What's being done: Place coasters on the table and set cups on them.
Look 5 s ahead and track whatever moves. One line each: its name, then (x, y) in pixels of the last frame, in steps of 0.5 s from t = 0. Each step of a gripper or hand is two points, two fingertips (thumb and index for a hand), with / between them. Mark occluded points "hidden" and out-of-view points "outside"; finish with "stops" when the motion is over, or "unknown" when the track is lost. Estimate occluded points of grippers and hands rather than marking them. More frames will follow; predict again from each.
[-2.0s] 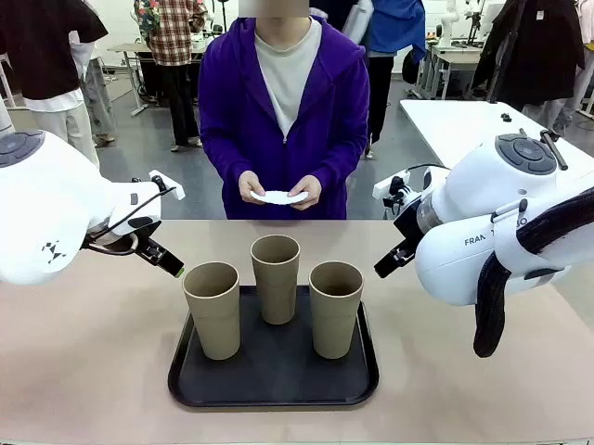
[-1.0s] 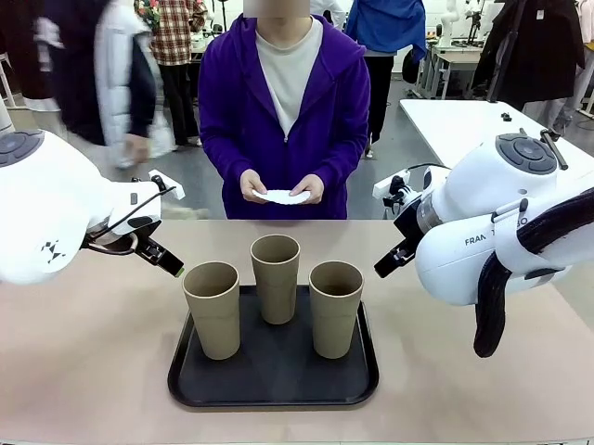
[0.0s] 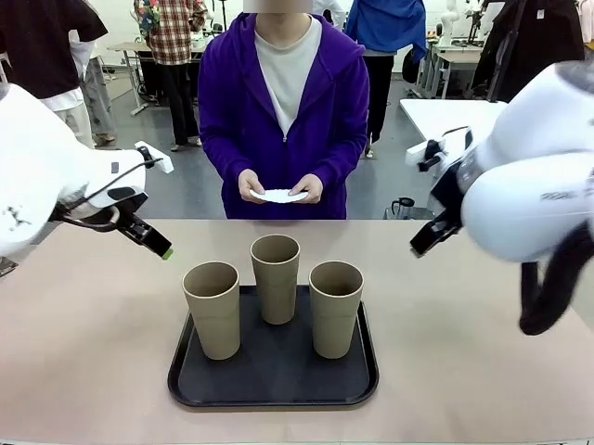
white scalloped coaster: (278, 196) (278, 196) (277, 197) (277, 197) (276, 197) (276, 195) (273, 197) (265, 200) (148, 248) (123, 259) (121, 261)
stack of white coasters: (279, 197) (279, 197) (278, 198) (278, 198) (278, 198) (278, 196) (279, 197) (279, 199) (278, 183) (276, 184) (273, 189)
hand on the left: (263, 192)/(265, 201) (261, 193)/(263, 202) (260, 195)/(262, 203) (260, 196)/(262, 204) (260, 195)/(262, 203) (261, 194)/(262, 202) (260, 195)/(260, 203) (248, 198)/(254, 206) (140, 244)/(130, 241) (177, 227)/(170, 227) (249, 195)/(251, 201)
hand on the right: (290, 193)/(292, 201) (289, 193)/(292, 202) (289, 194)/(291, 202) (289, 194)/(291, 202) (289, 193)/(290, 202) (289, 192)/(290, 200) (290, 193)/(289, 201) (291, 194)/(286, 203) (291, 181)/(279, 188) (287, 182)/(276, 189) (283, 186)/(274, 194)
robot's left gripper: (168, 256)/(136, 235) (121, 255)/(87, 232) (129, 257)/(95, 235) (117, 210)/(97, 224) (39, 215)/(33, 248) outside (5, 198)/(11, 243) outside/(5, 242) stops
robot's right gripper: (450, 231)/(416, 252) (511, 250)/(472, 275) (499, 252)/(460, 270) (502, 275)/(485, 247) (548, 264)/(553, 211) (573, 273)/(578, 218) (576, 280)/(583, 225) stops

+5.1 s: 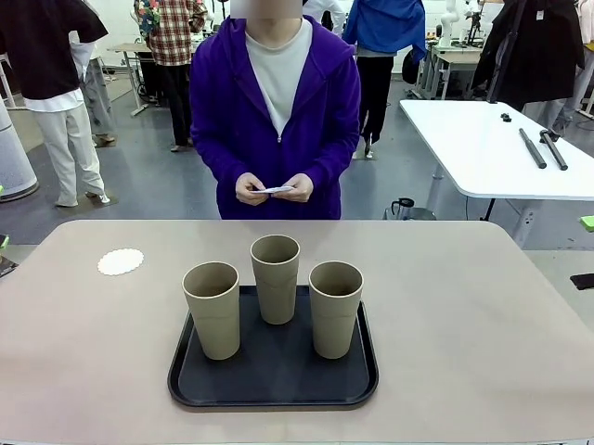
stack of white coasters: (273, 190) (264, 189) (258, 189) (268, 190) (277, 189) (281, 191) stops
hand on the left: (264, 188)/(267, 196) (254, 187)/(257, 195) (249, 187)/(252, 194) (258, 188)/(262, 195) (268, 188)/(273, 194) (271, 190)/(274, 196) stops
hand on the right: (282, 186)/(274, 195) (274, 185)/(265, 194) (270, 185)/(259, 193) (278, 186)/(269, 194) (287, 186)/(278, 194) (289, 187)/(282, 195) (289, 185)/(282, 194) (290, 185)/(283, 194) (290, 187)/(283, 196) stops
robot's left gripper: outside/(5, 242) outside/(5, 242) (1, 197)/(6, 242) (36, 200)/(31, 217) (81, 245)/(76, 222) (97, 265)/(90, 234) (100, 263)/(97, 232) (129, 240)/(140, 210) (143, 251)/(163, 227) (148, 271)/(165, 247) (146, 273)/(164, 249)

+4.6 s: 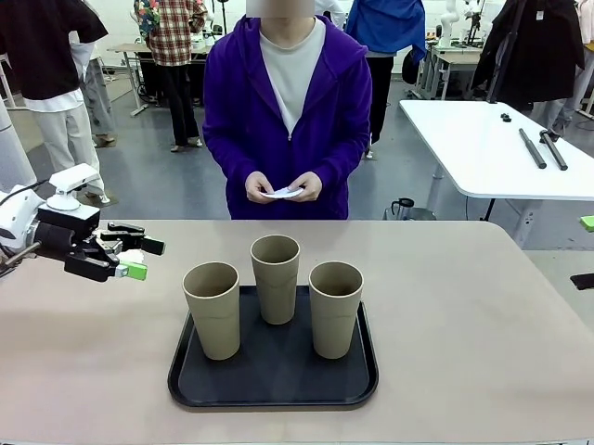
robot's left gripper: (147, 274)/(165, 249) (146, 273)/(164, 249) (151, 293)/(172, 267) (156, 302)/(179, 271) (172, 305)/(194, 279) (187, 312)/(209, 286) (188, 321)/(213, 294) (188, 333)/(216, 305) (201, 336)/(229, 308) (208, 341)/(237, 312) (218, 348)/(246, 319)

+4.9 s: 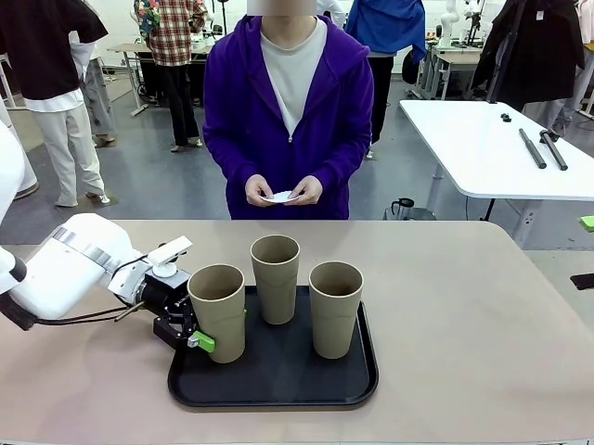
tall beige cup: (219, 312) (200, 286) (180, 259) (162, 227) (145, 191) (114, 167) (79, 147) (52, 131) (57, 139) (73, 166) (88, 193)
robot's left gripper: (215, 347)/(245, 317) (234, 340)/(241, 333) (209, 335)/(233, 309) (155, 234)/(181, 215) (152, 220)/(179, 201) (137, 202)/(158, 185) (76, 155)/(84, 143) (77, 155)/(80, 144) (76, 156)/(79, 144) (91, 183)/(96, 168) (107, 216)/(112, 201)

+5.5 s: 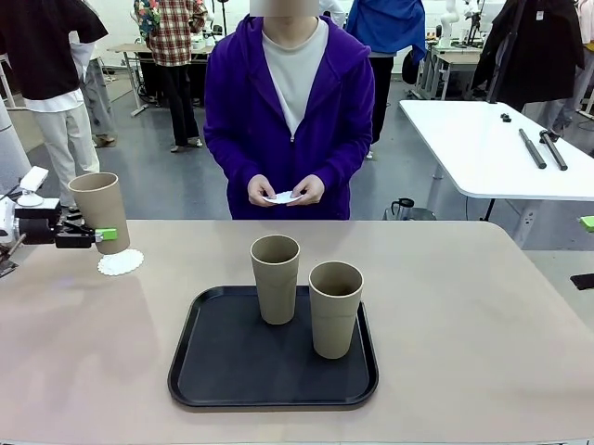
tall beige cup: (102, 212) (106, 216) (107, 218) (107, 220) (109, 224) (110, 228) stops
robot's left gripper: (118, 234)/(122, 218) (122, 236)/(122, 220) (123, 239)/(123, 223) (123, 240)/(123, 223) (125, 244)/(126, 228) (127, 250)/(129, 234) (127, 251)/(129, 234) (125, 253)/(128, 235) (122, 256)/(126, 238) (114, 263)/(118, 244) (70, 253)/(71, 236)

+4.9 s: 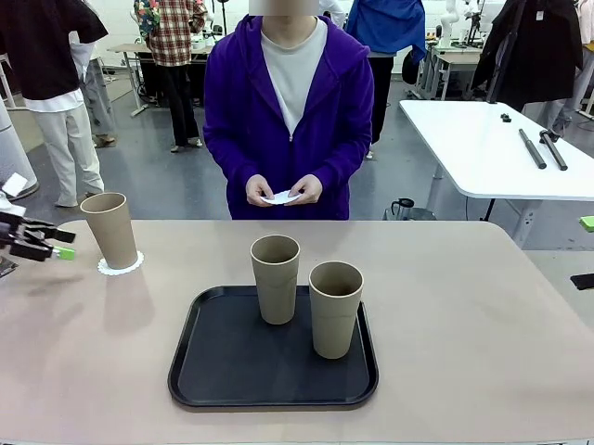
robot's left gripper: (80, 257)/(82, 239) (44, 236)/(43, 223) (34, 219)/(26, 204) (35, 216)/(24, 201) (35, 217)/(25, 202) (37, 223)/(22, 209) (45, 290)/(11, 280) (53, 282)/(33, 278) (24, 248)/(46, 257) outside/(10, 271) outside

